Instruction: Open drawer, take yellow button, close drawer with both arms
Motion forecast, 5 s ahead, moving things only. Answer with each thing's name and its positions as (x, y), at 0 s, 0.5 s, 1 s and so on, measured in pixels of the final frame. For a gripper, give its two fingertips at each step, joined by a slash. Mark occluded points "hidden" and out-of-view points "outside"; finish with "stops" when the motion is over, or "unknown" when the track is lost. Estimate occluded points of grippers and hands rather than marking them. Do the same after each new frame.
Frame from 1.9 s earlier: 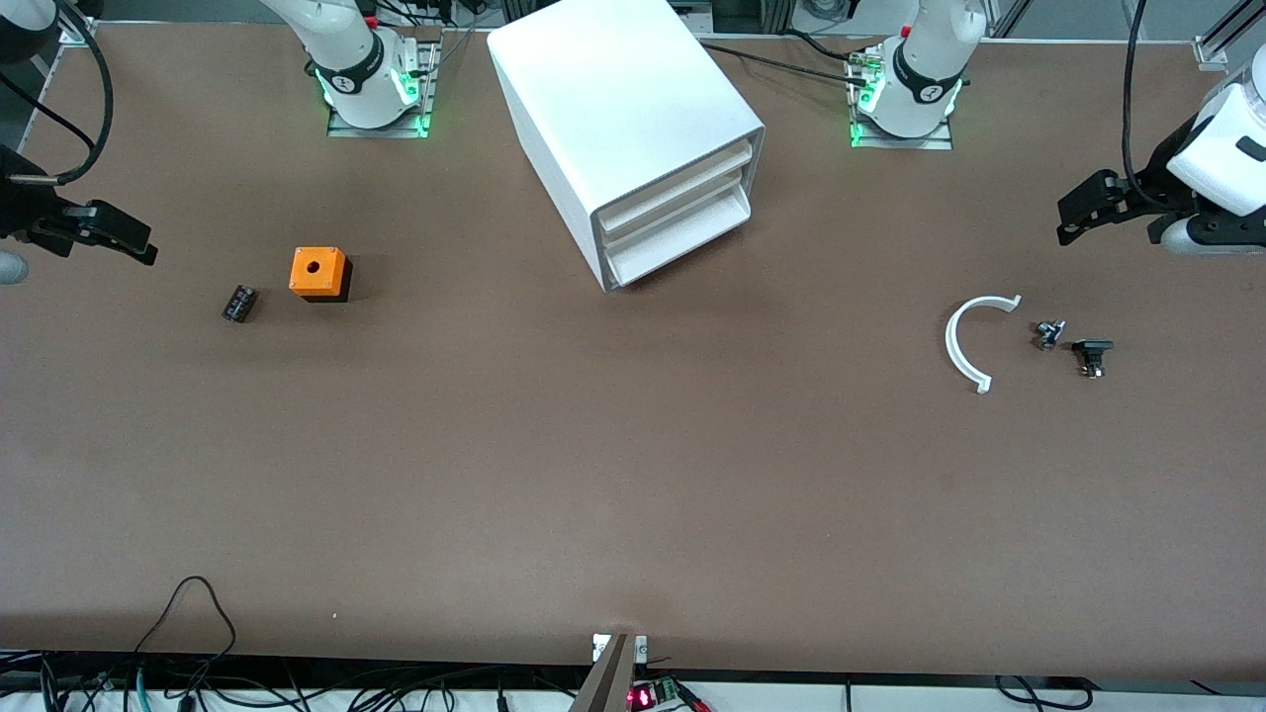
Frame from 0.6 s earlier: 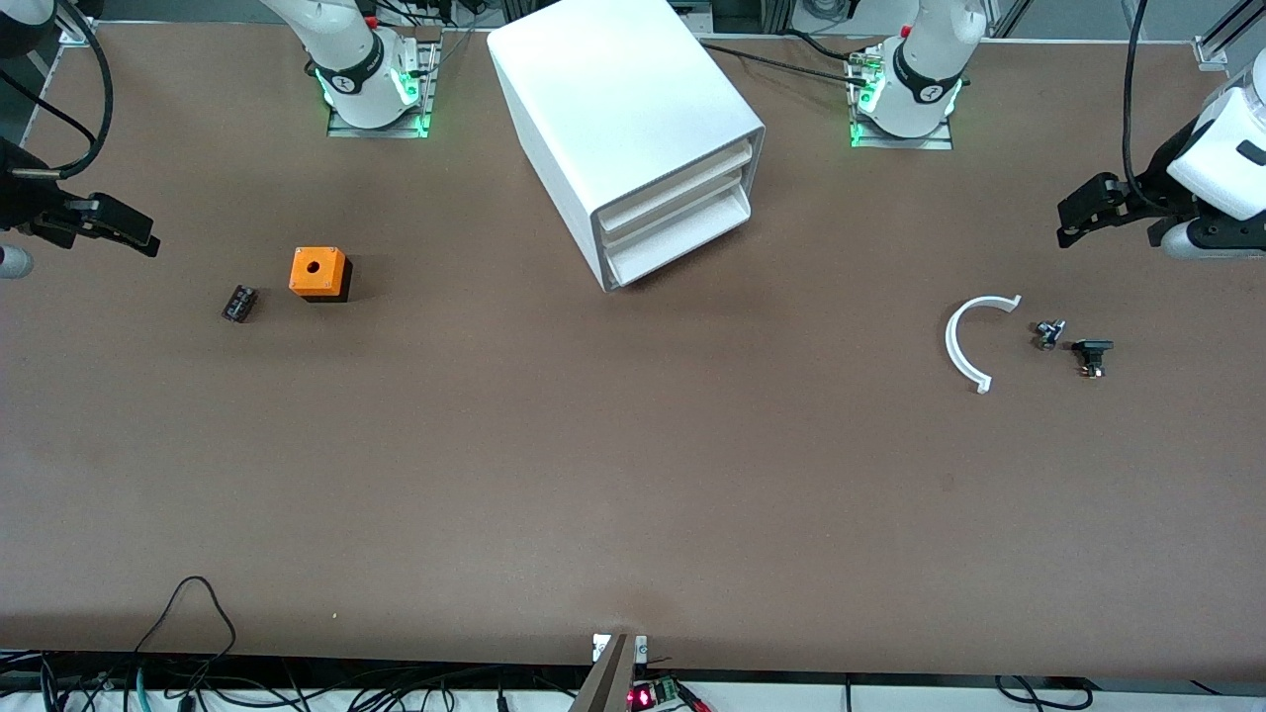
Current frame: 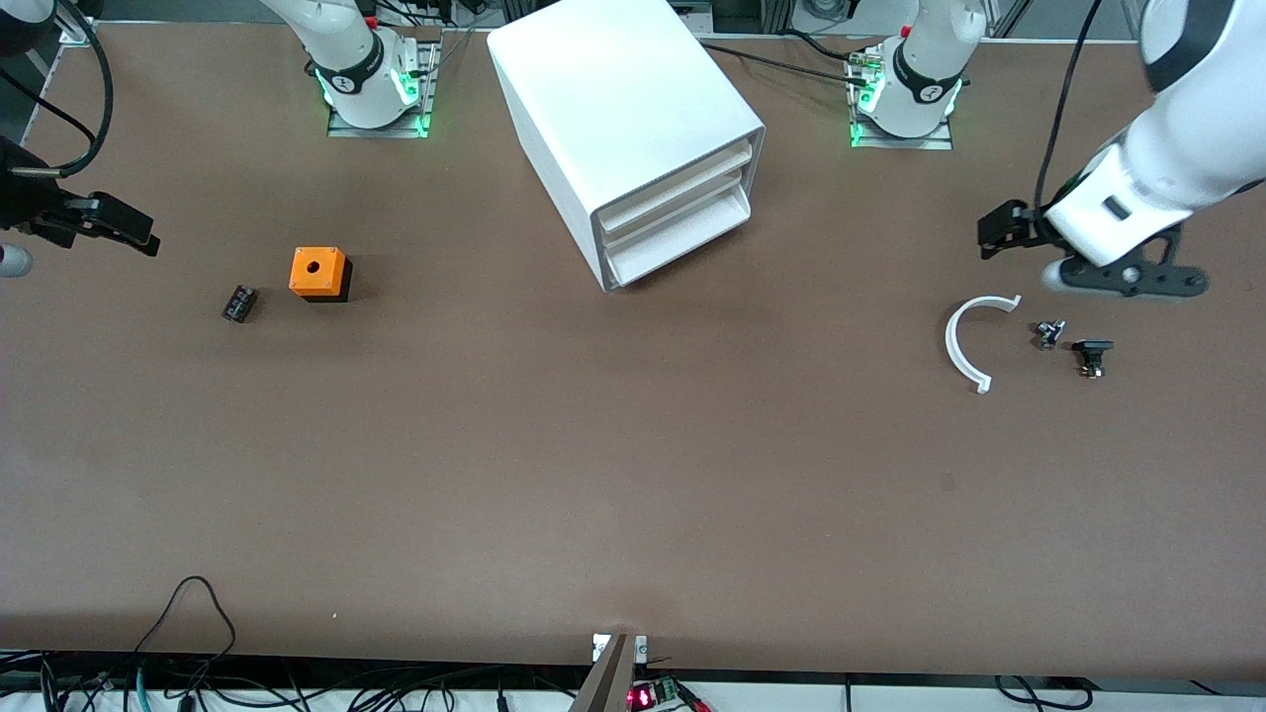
white drawer: (641, 121) (641, 121) (641, 121) (641, 121) (641, 121) (659, 148) (693, 198) (712, 227) (717, 233) stops
yellow button with black body: hidden hidden hidden hidden hidden hidden (675, 242) (696, 272) stops
robot's left gripper: (985, 251)/(1062, 258) (871, 251)/(925, 263) (750, 217)/(785, 230) (705, 194)/(732, 207) (686, 177)/(709, 188) (684, 181)/(692, 185) (747, 265)/(752, 267) (769, 299)/(783, 302) (817, 305)/(847, 316) (888, 320)/(927, 335) (1006, 285)/(1065, 307)
robot's right gripper: (75, 241)/(153, 249) (75, 241)/(153, 249) (75, 241)/(153, 249) (75, 242)/(153, 250) (72, 247)/(150, 255) (72, 251)/(151, 258) (68, 253)/(147, 261) (79, 257)/(156, 264) (113, 274)/(187, 279) (231, 321)/(303, 314) (382, 338)/(450, 312)

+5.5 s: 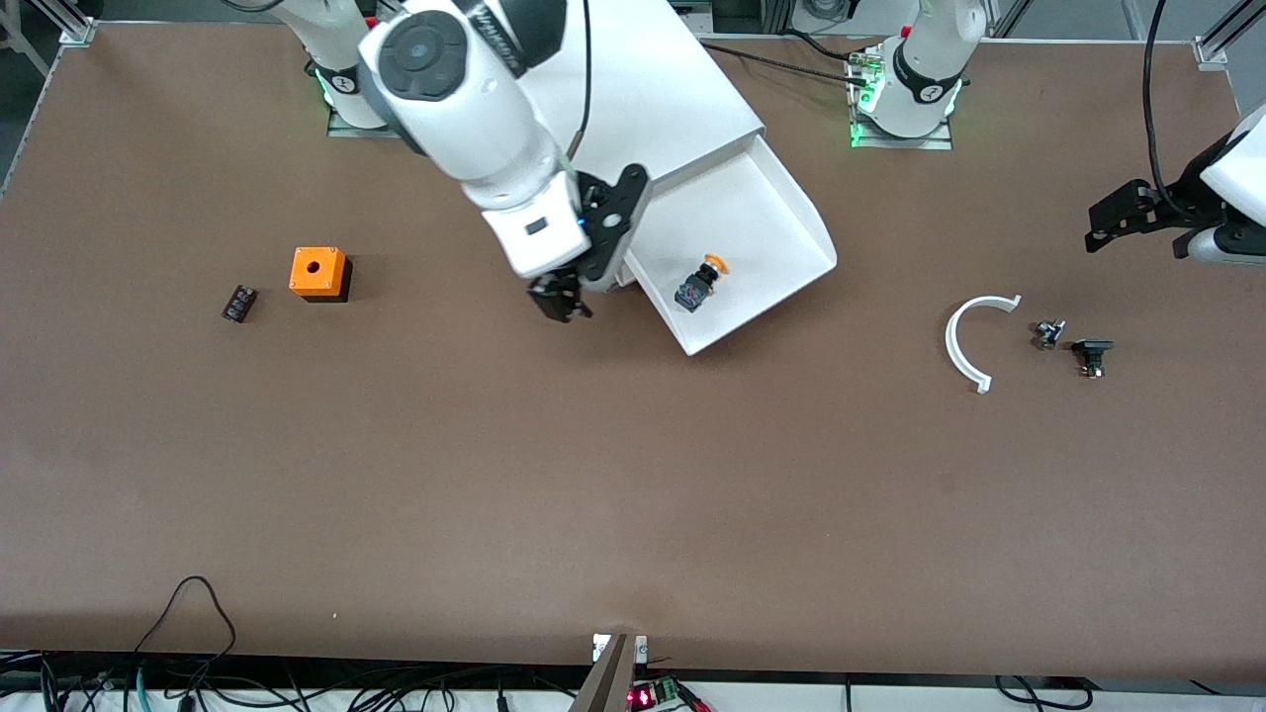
robot's left gripper: (1090, 246)/(1170, 252) (1088, 243)/(1170, 240) (1085, 243)/(1166, 240) (1085, 243)/(1166, 240) (1085, 243)/(1166, 240) (1085, 243)/(1166, 240) (1084, 243)/(1166, 240) (1083, 250)/(1165, 247) (1079, 254)/(1160, 251) (1079, 261)/(1160, 258) (1072, 276)/(1152, 274)
robot's right gripper: (581, 314)/(612, 251) (645, 316)/(636, 255) (680, 301)/(657, 247) (688, 299)/(662, 247) (703, 308)/(677, 259) (705, 310)/(678, 262) (703, 303)/(682, 266) (703, 296)/(685, 264) (703, 288)/(690, 267) (717, 279)/(706, 258) (721, 282)/(714, 259)

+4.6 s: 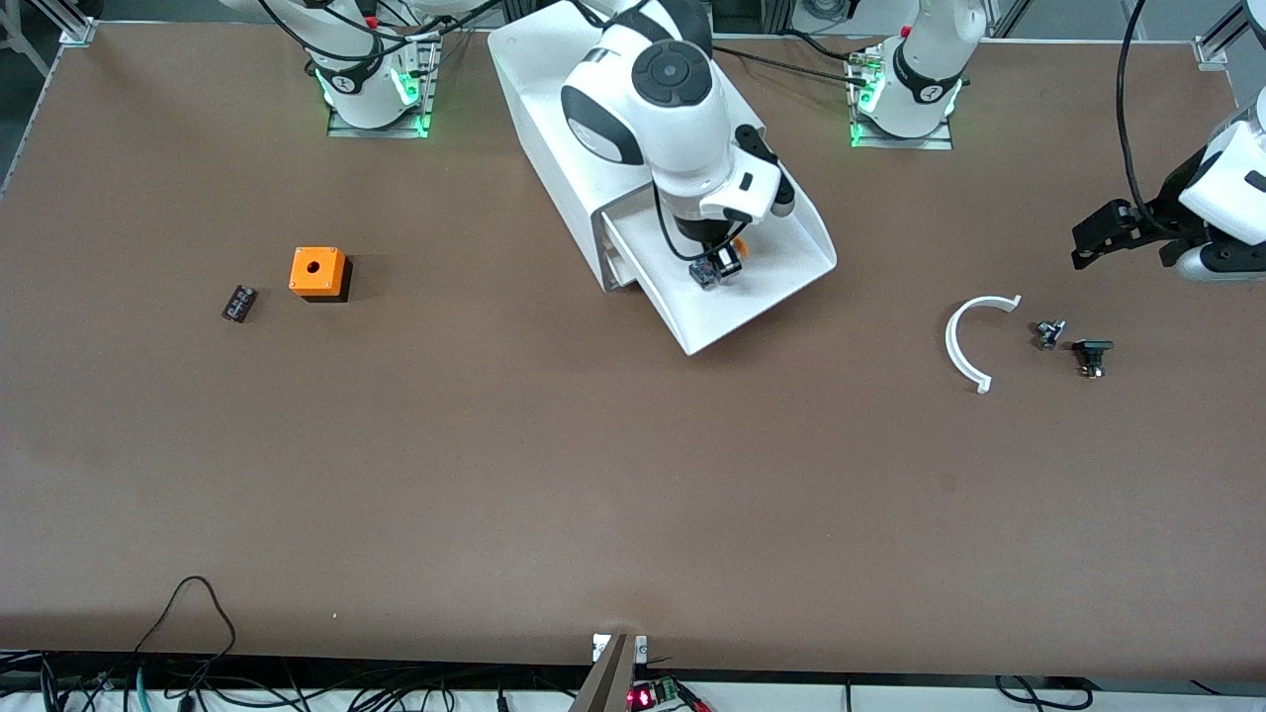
white drawer: (718, 235) (718, 235) (718, 235) (718, 235) (718, 235) (705, 219) (667, 161) (643, 125) stops
yellow button with black body: (718, 261) (710, 271) (618, 326) (480, 385) (371, 401) (315, 400) (289, 392) (294, 378) (305, 370) (317, 364) (324, 360)
robot's left gripper: (1078, 262)/(1159, 260) (1070, 281)/(1149, 279) (1004, 324)/(1074, 321) (916, 354)/(977, 346) (817, 356)/(868, 338) (748, 325)/(792, 298) (696, 272)/(740, 247) (667, 231)/(714, 211) (695, 264)/(740, 240) (855, 330)/(910, 308) (1017, 282)/(1091, 271)
robot's right gripper: (723, 276)/(712, 255) (712, 290)/(706, 266) (617, 348)/(618, 321) (469, 404)/(480, 376) (351, 415)/(368, 390) (293, 410)/(312, 388) (276, 401)/(295, 383) (277, 386)/(295, 370) (275, 383)/(302, 359) (243, 398)/(291, 365) (225, 394)/(285, 371)

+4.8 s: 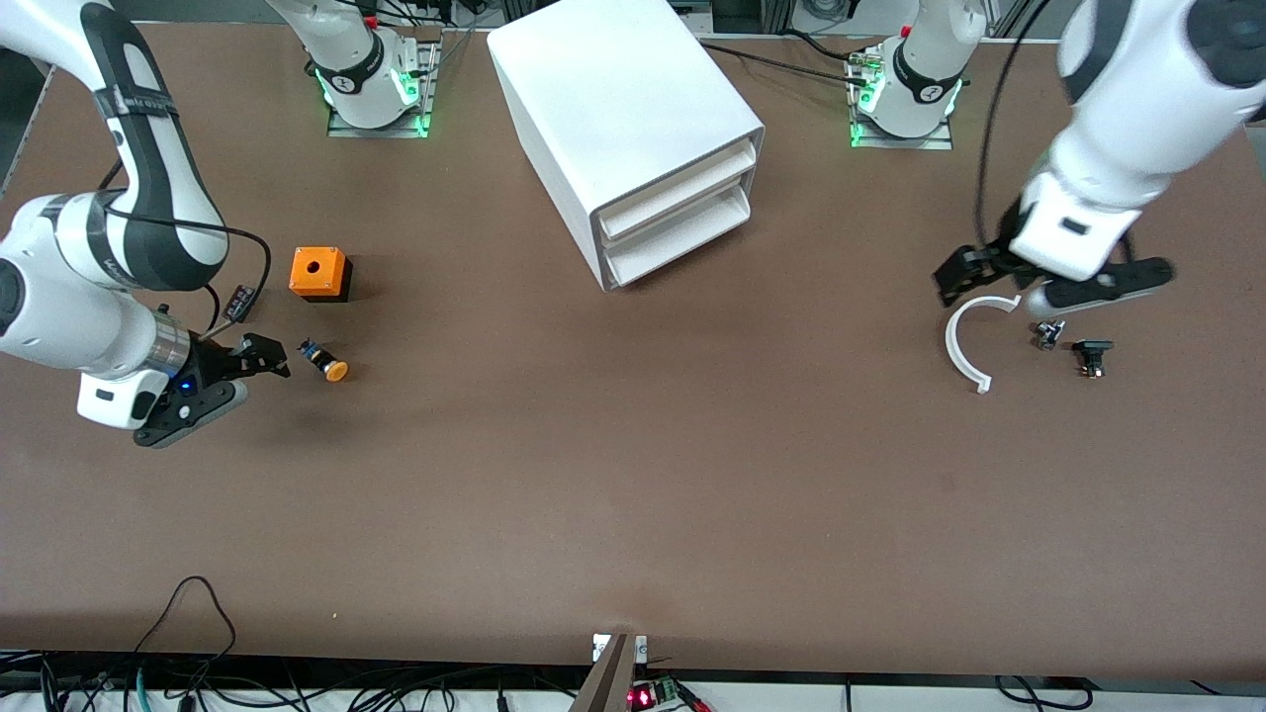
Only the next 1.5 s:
robot's left gripper: (945, 300)/(1014, 284) (1102, 264)/(1183, 258) (1103, 259)/(1185, 253) (1093, 261)/(1175, 257)
robot's right gripper: (227, 403)/(282, 373) (228, 359)/(293, 350) (146, 303)/(226, 308) outside/(80, 240)

